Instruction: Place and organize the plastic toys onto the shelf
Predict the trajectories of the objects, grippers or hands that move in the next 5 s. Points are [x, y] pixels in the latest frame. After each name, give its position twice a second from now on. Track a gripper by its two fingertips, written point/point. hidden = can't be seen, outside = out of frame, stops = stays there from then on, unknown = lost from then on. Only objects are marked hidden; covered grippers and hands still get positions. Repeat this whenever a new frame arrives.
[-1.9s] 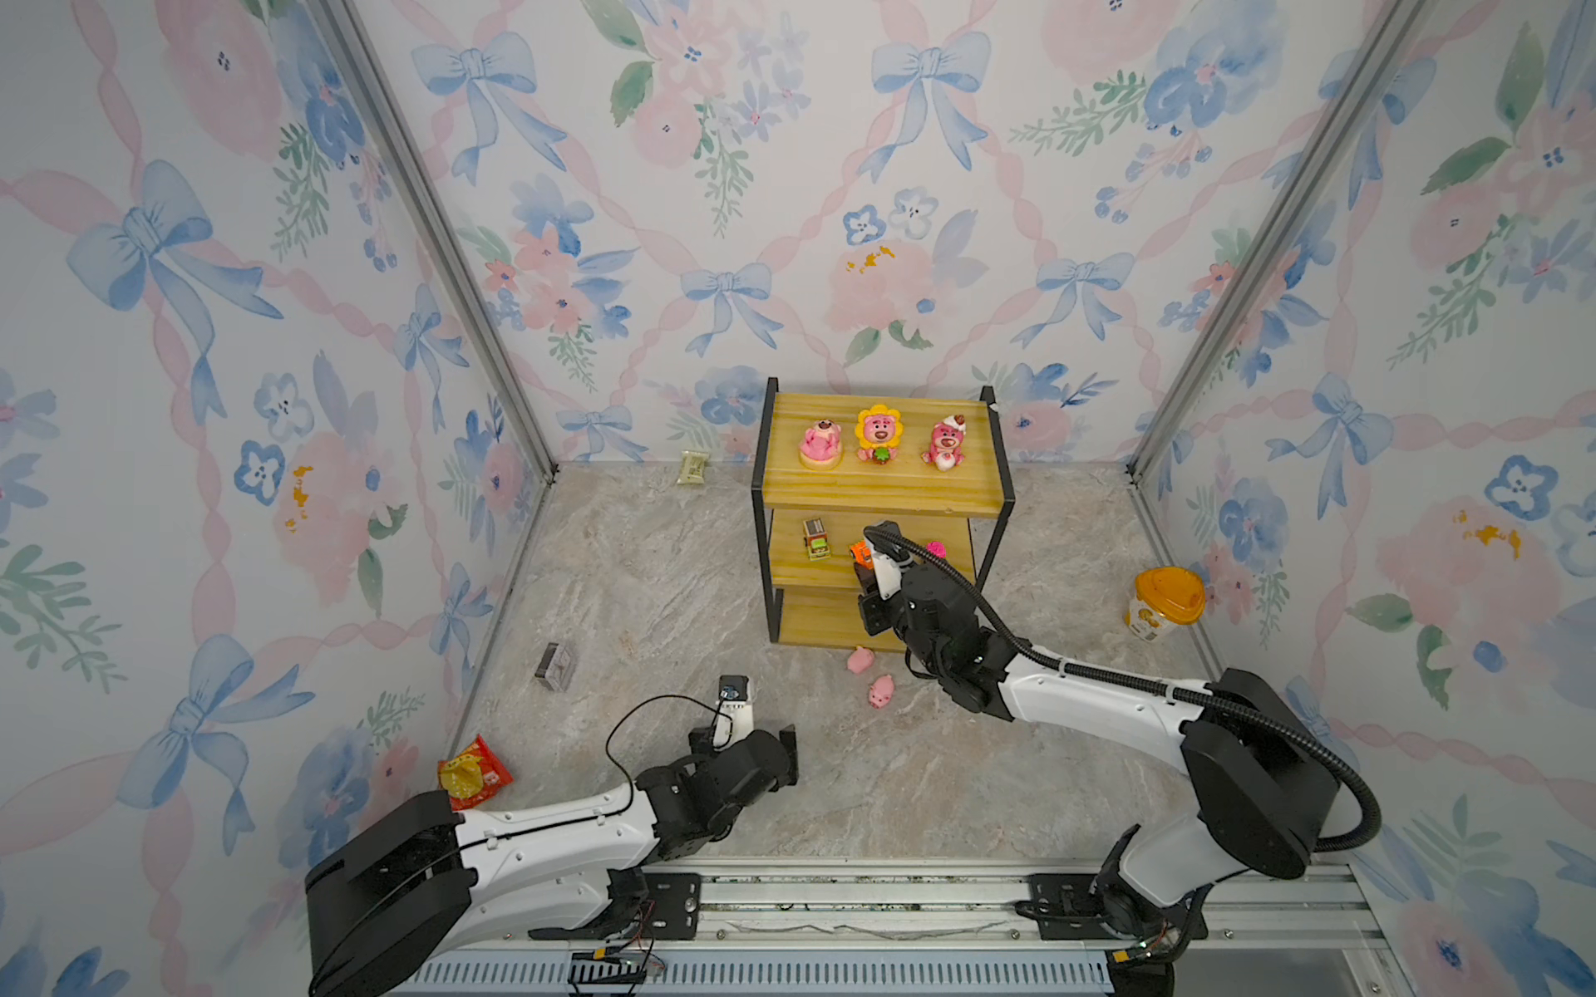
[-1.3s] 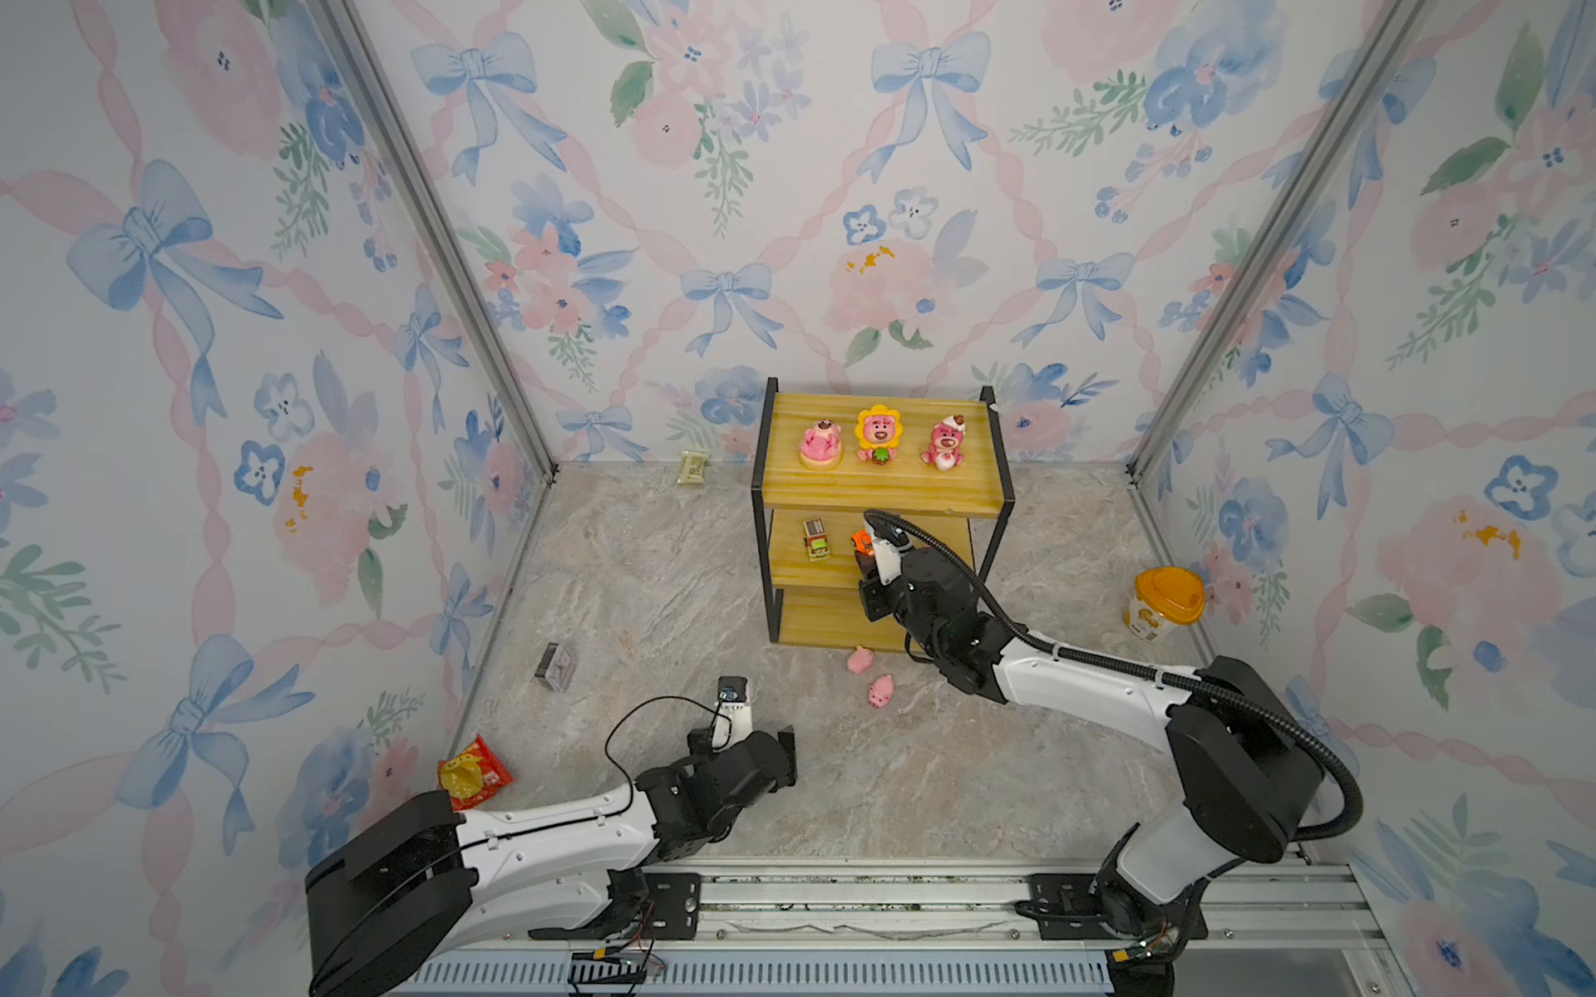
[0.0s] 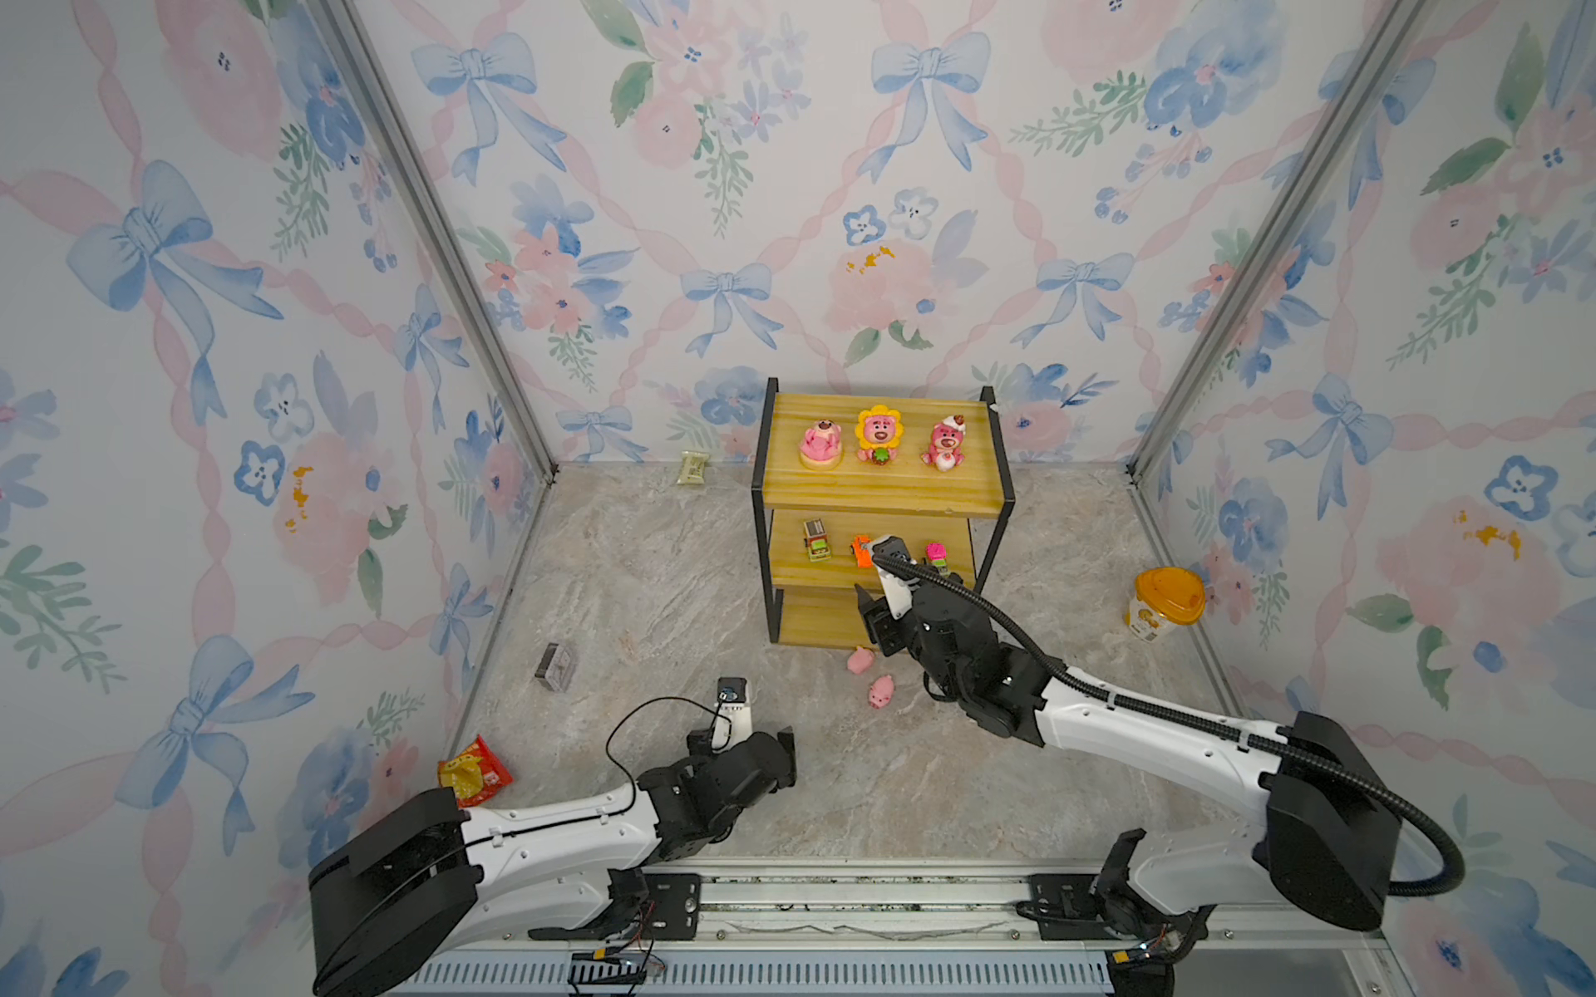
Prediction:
pink toy pig: [880, 690] [880, 690] [880, 690] [880, 690] [880, 690] [880, 690] hidden hidden hidden [870, 690] [848, 678]
robot's left gripper: [725, 730]/[788, 732] [735, 734]/[796, 736] [757, 723]/[815, 722] [790, 726]/[826, 735] [835, 721]/[875, 745] [854, 698]/[896, 723] [864, 690]/[899, 710] [869, 691]/[893, 704] [873, 693]/[890, 702] [861, 698]/[877, 707] [838, 687]/[856, 696]
robot's right gripper: [856, 587]/[897, 565] [908, 667]/[946, 647] [944, 684]/[983, 670] [956, 692]/[996, 679] [968, 695]/[1011, 684] [989, 696]/[1034, 686] [1007, 698]/[1054, 691] [1011, 700]/[1057, 693] stops

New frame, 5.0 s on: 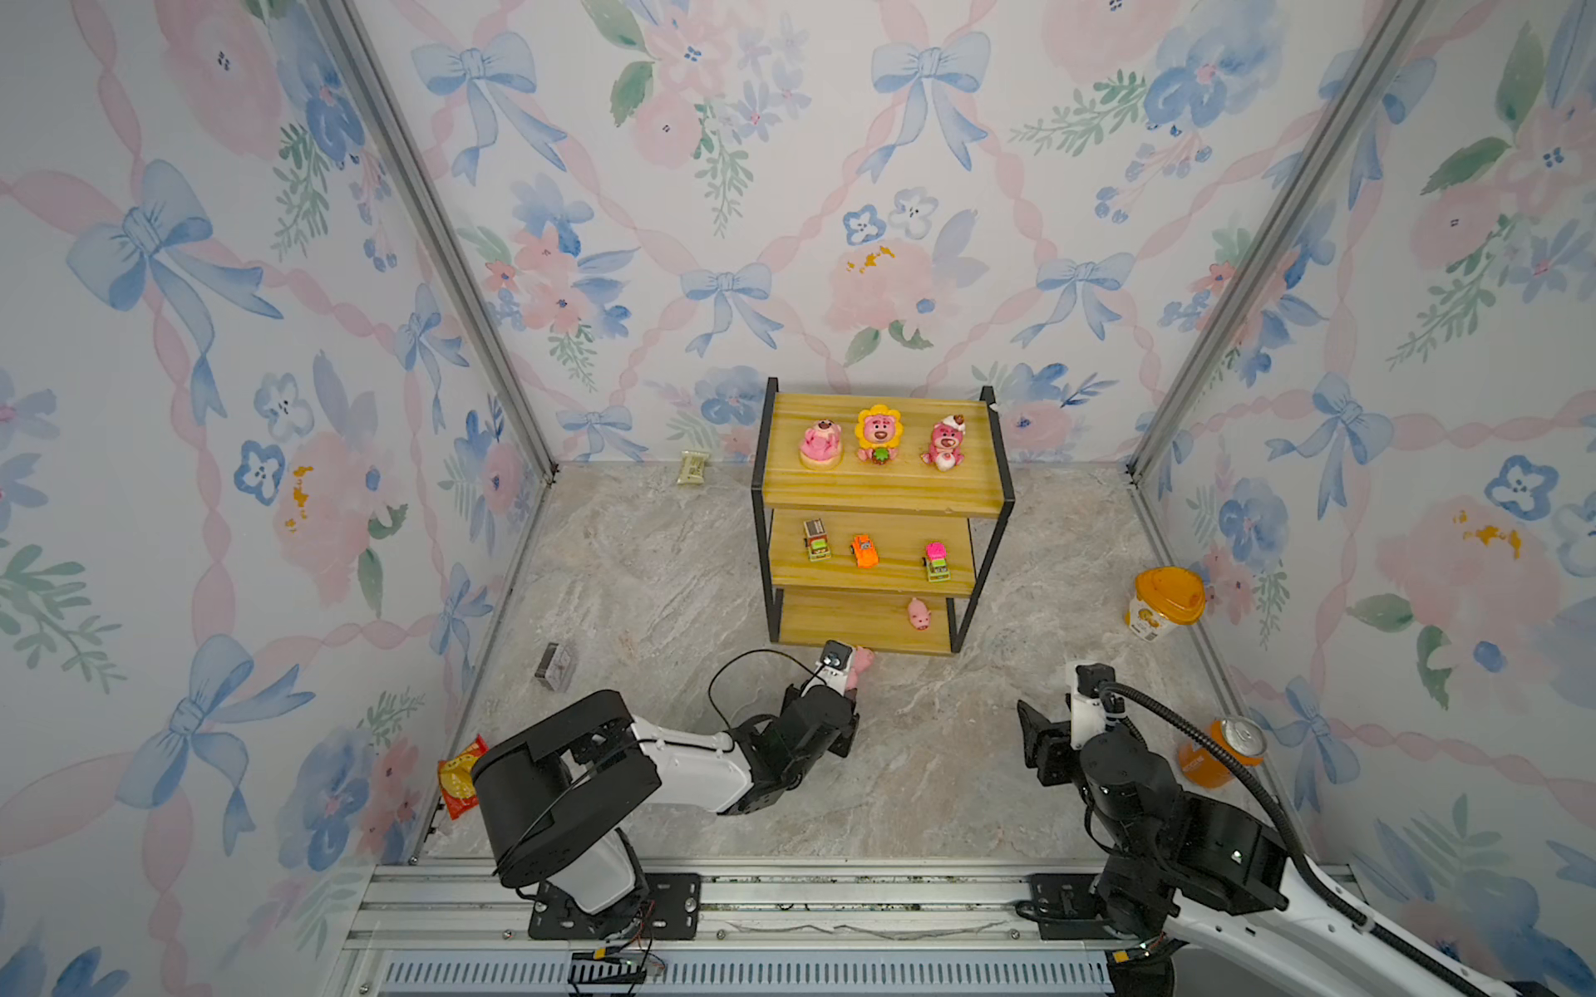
pink toy pig: [848, 678] hidden hidden hidden hidden hidden hidden hidden hidden hidden [823, 621]
robot's left gripper: [835, 684]/[854, 693] [816, 660]/[835, 667] [815, 652]/[834, 657] [815, 640]/[834, 645] [817, 635]/[836, 640] [816, 633]/[836, 637] [814, 627]/[834, 630] [812, 627]/[833, 630] stops

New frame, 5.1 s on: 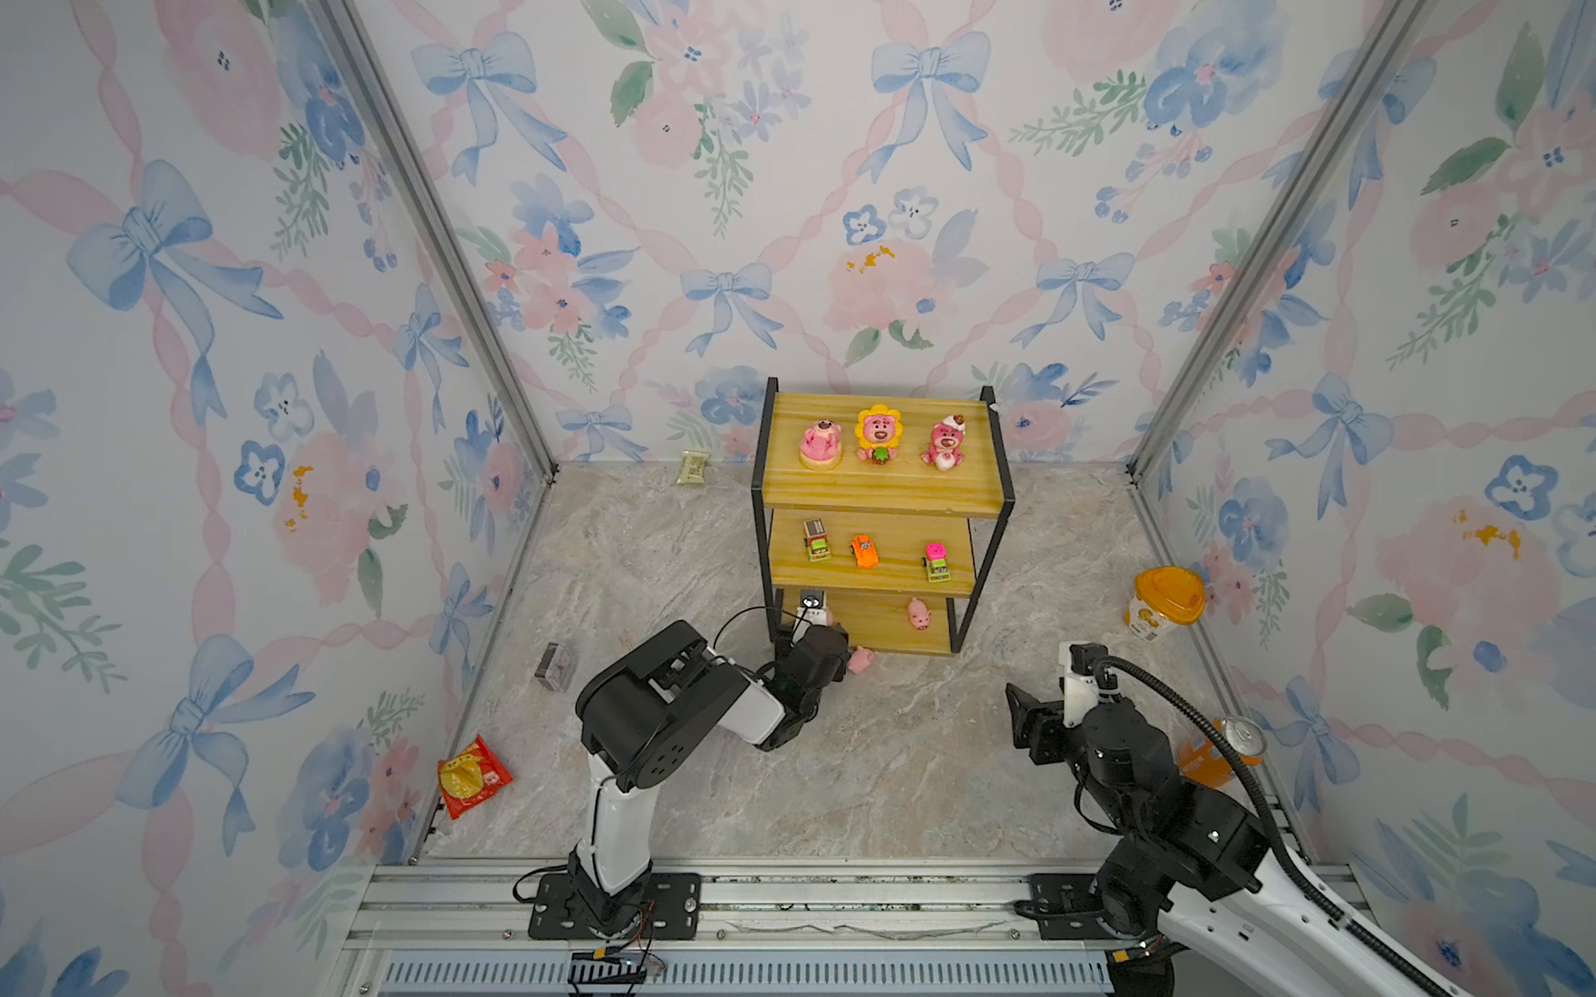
robot's left gripper: [801, 624]/[838, 628] [801, 634]/[841, 640] [788, 673]/[829, 682] [815, 676]/[854, 687] [834, 667]/[873, 681] [838, 660]/[871, 672] [848, 660]/[871, 671] [850, 663]/[868, 672] [851, 660]/[869, 668] [861, 633]/[881, 640] [847, 645]/[876, 655]

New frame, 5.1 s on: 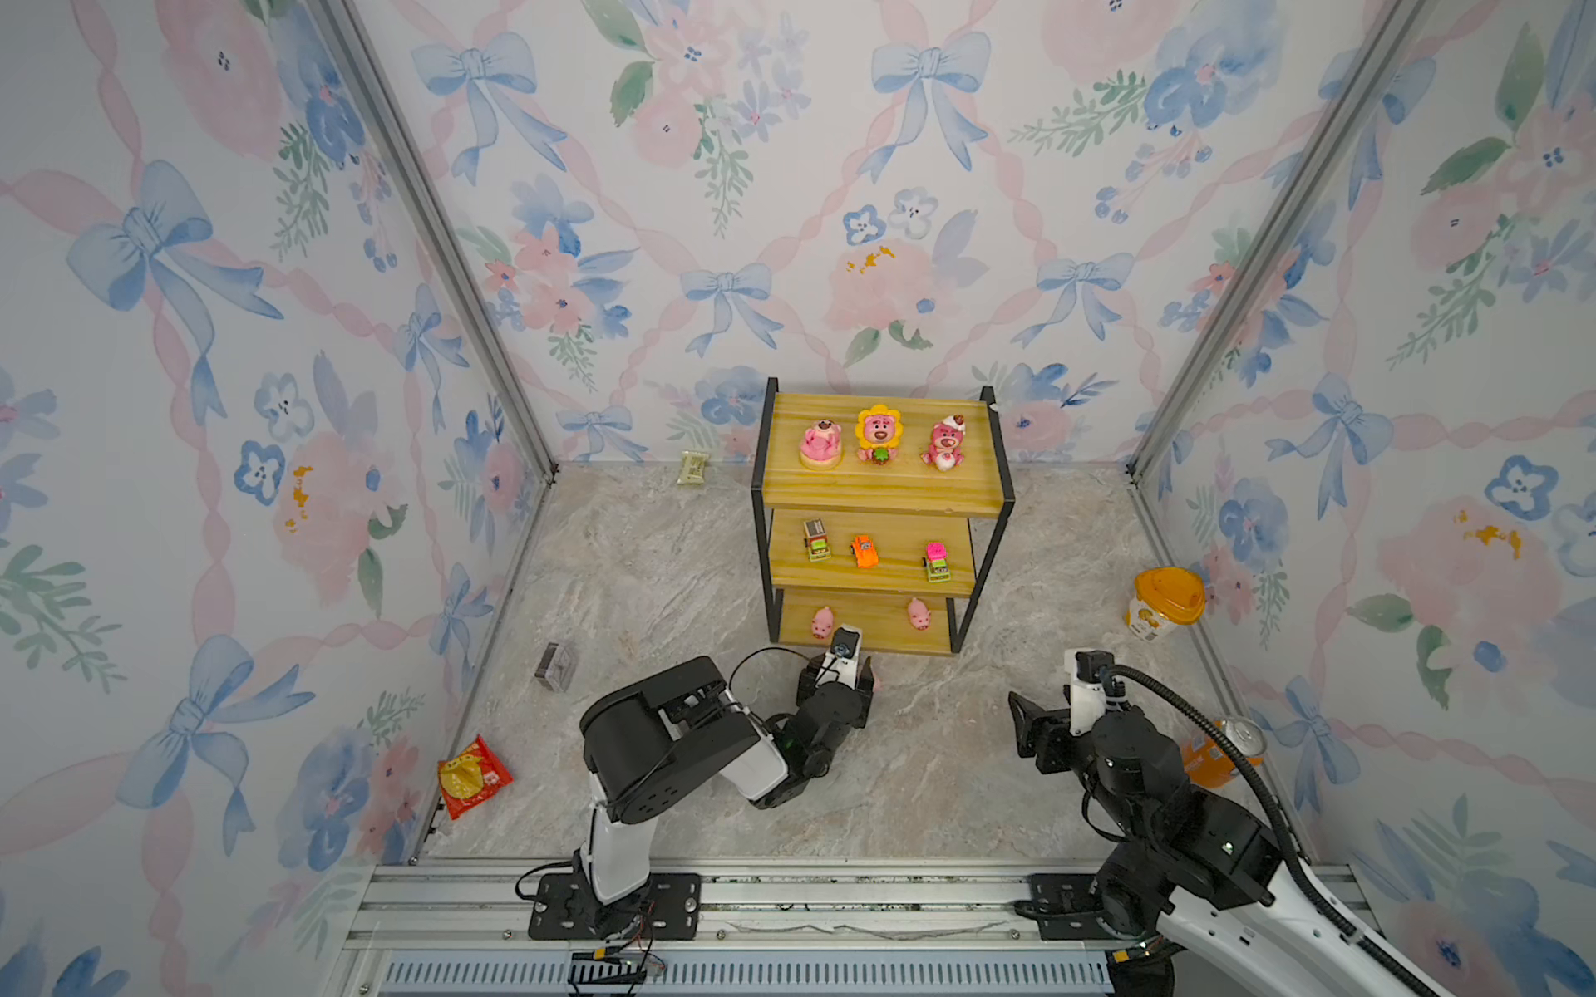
robot's left gripper: [839, 650]/[869, 660] [825, 660]/[860, 673] [842, 669]/[885, 693] [865, 662]/[904, 683] [855, 670]/[887, 686] [851, 669]/[875, 680] [856, 668]/[875, 679] [863, 651]/[881, 662] [866, 634]/[886, 643] stops
robot's right gripper: [1010, 696]/[1063, 690] [963, 711]/[1011, 697] [958, 710]/[1007, 695] [958, 710]/[1008, 695] [960, 709]/[1009, 694] [959, 709]/[1009, 694] [960, 709]/[1010, 694] [966, 703]/[1016, 689] stops

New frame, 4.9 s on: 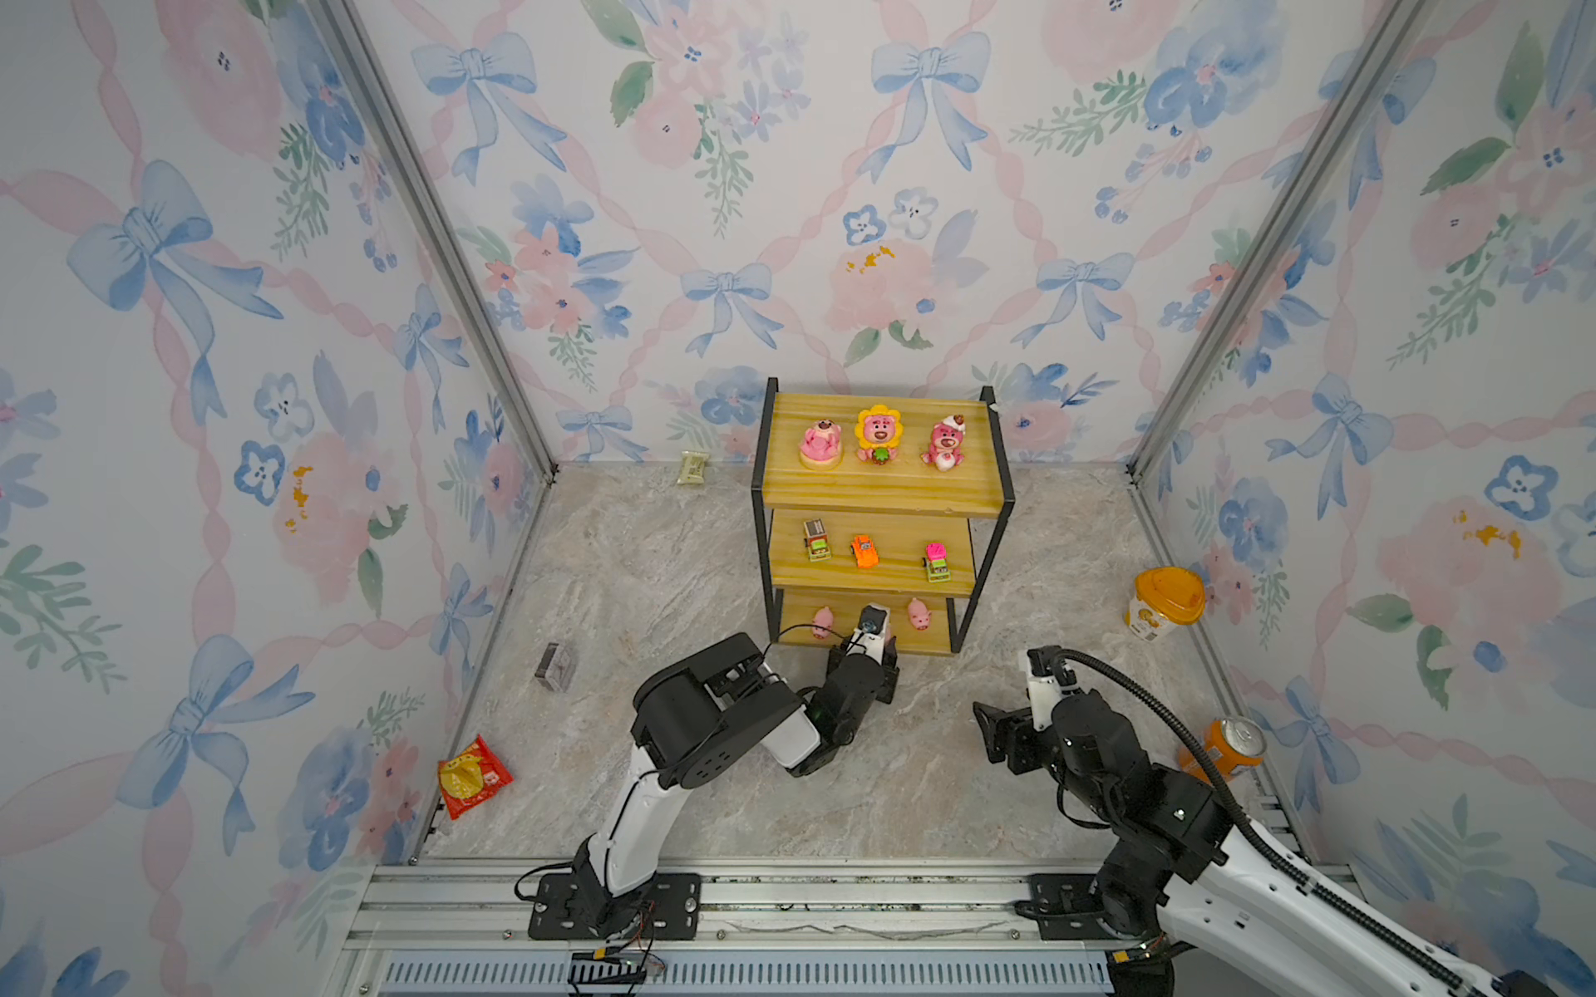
robot's left gripper: [873, 631]/[895, 640] [874, 625]/[897, 633] [872, 624]/[896, 631] [868, 619]/[897, 626] [864, 619]/[897, 628] [855, 637]/[889, 647] [842, 680]/[875, 696] [792, 680]/[843, 704] [656, 635]/[728, 638] [609, 636]/[675, 632] [621, 609]/[684, 609]
robot's right gripper: [975, 707]/[1027, 693] [976, 706]/[1028, 693] [977, 706]/[1029, 694] [977, 707]/[1029, 695] [977, 707]/[1029, 695] [976, 707]/[1029, 695] [976, 707]/[1029, 695] [989, 683]/[1047, 673] [1052, 594]/[1121, 602] [1029, 610]/[1088, 612] [1028, 600]/[1087, 602]

